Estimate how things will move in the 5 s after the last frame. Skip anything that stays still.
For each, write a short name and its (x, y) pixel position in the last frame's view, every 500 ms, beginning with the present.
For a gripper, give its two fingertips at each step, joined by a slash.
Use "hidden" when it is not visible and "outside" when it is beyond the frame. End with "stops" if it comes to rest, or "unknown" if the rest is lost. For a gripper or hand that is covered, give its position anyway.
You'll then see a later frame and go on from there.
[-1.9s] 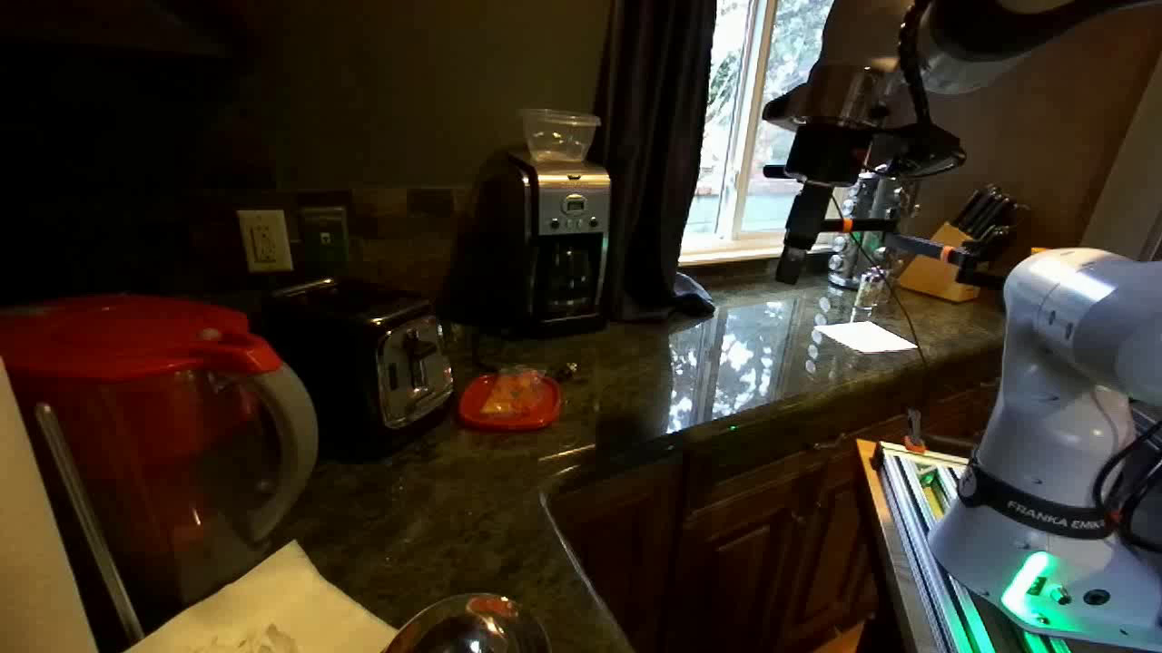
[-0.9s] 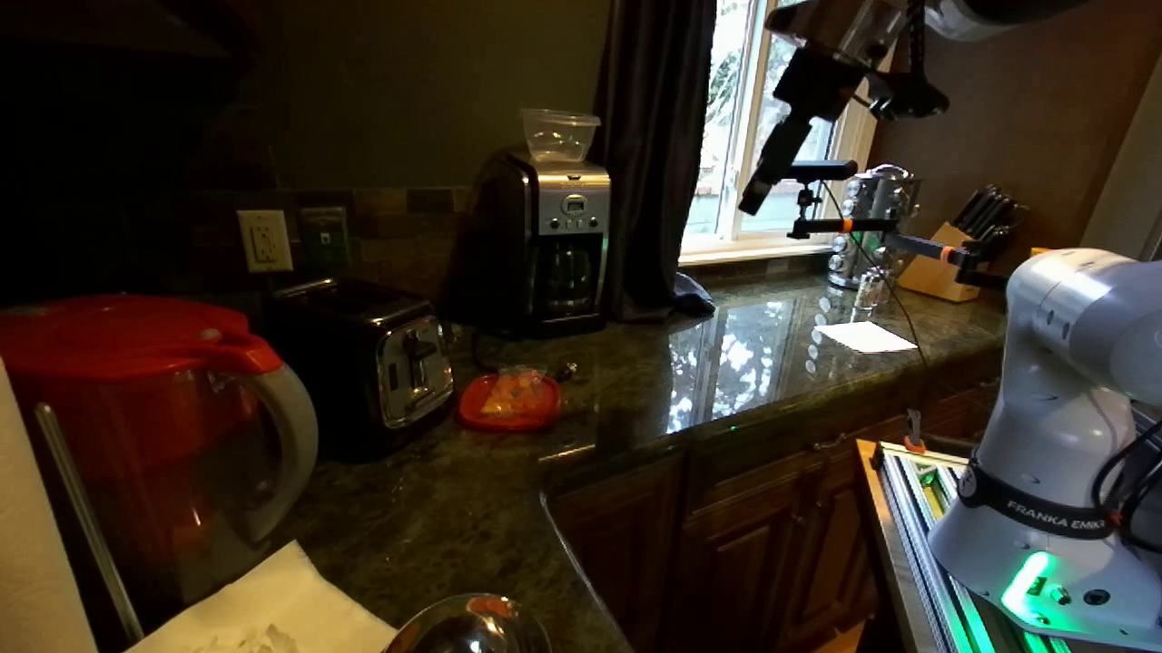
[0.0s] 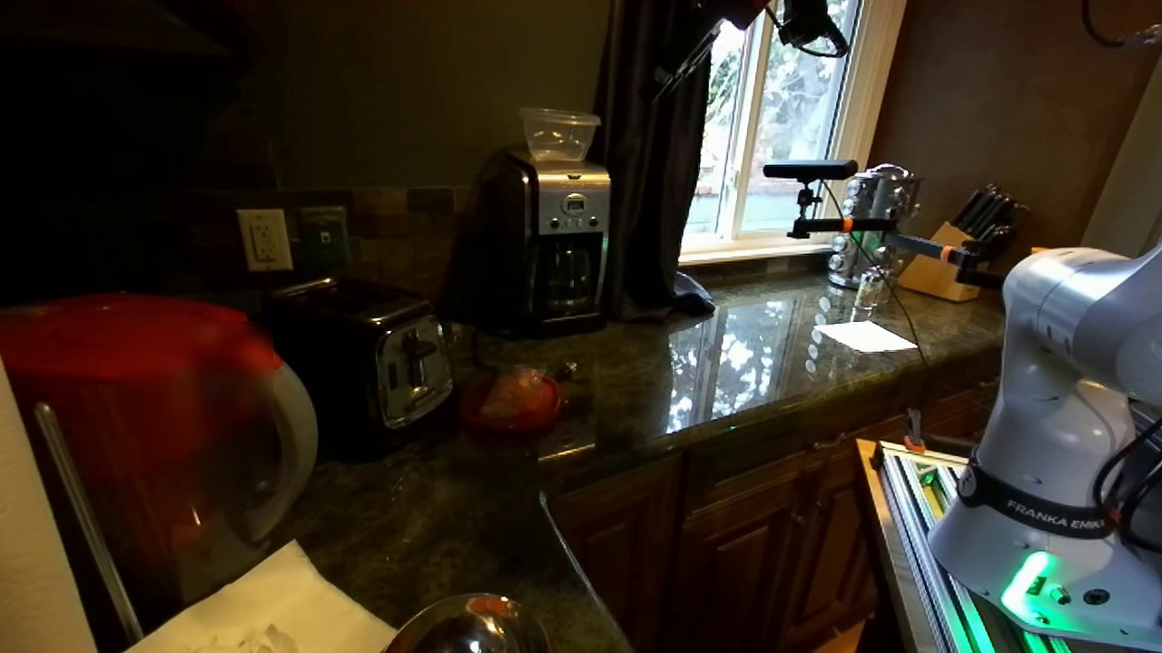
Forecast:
gripper: (655, 95)/(643, 100) (575, 15)/(547, 8) outside outside outside outside outside outside outside outside outside

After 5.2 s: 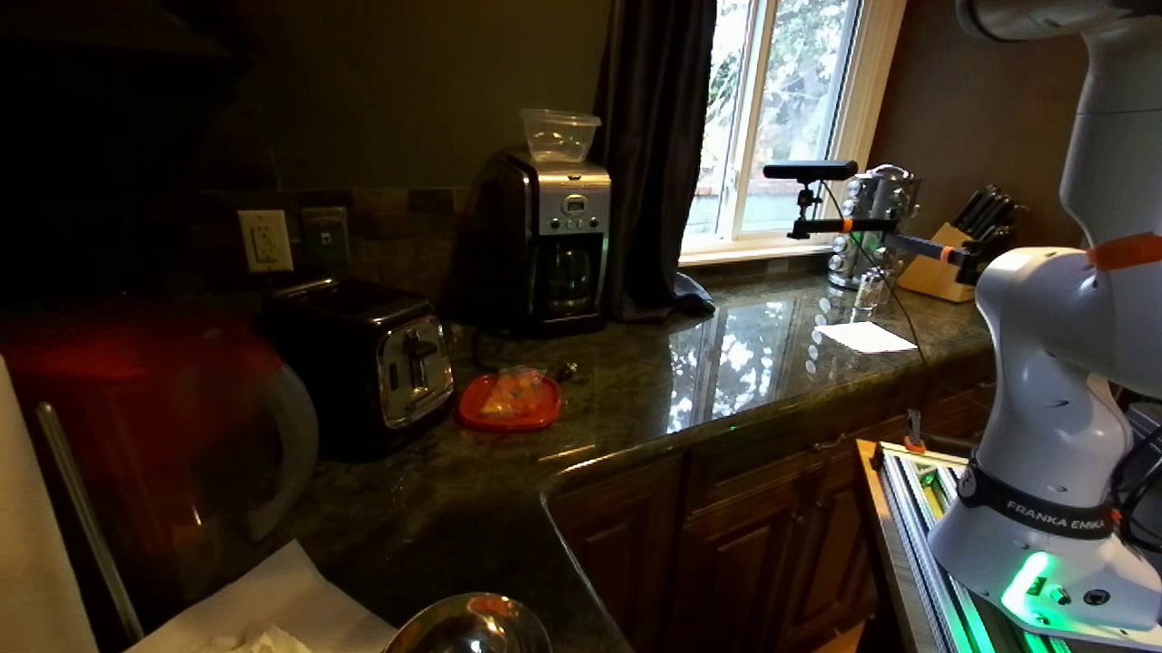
wooden cabinet door: (214, 20) (214, 20) (214, 20) (214, 20) (214, 20) (214, 20) (217, 20) (235, 21) (254, 21) (281, 22) (340, 22)

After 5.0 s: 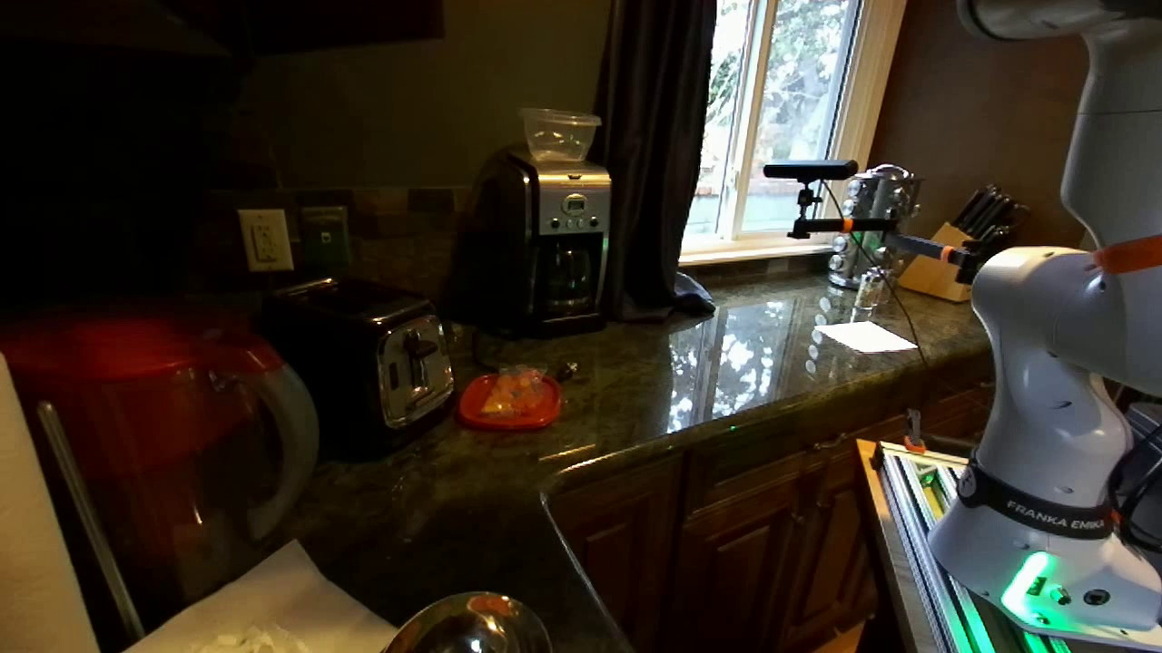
wooden cabinet door: (340, 22) (360, 24) (365, 25) (363, 25) (363, 25) (363, 25) (363, 25) (366, 25) (378, 27) (388, 31) (390, 33)
gripper: outside outside outside outside outside outside outside outside (530, 2)/outside (547, 13)/outside (541, 13)/outside

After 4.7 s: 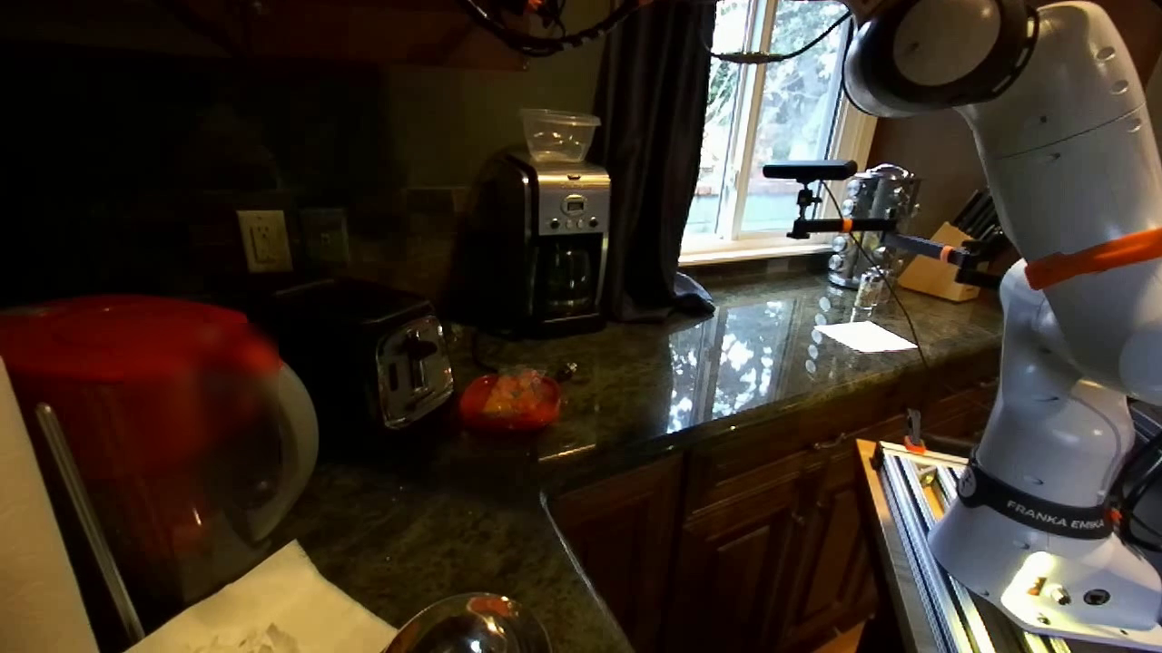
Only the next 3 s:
gripper: (548, 17)/outside outside outside (511, 6)/outside outside outside outside

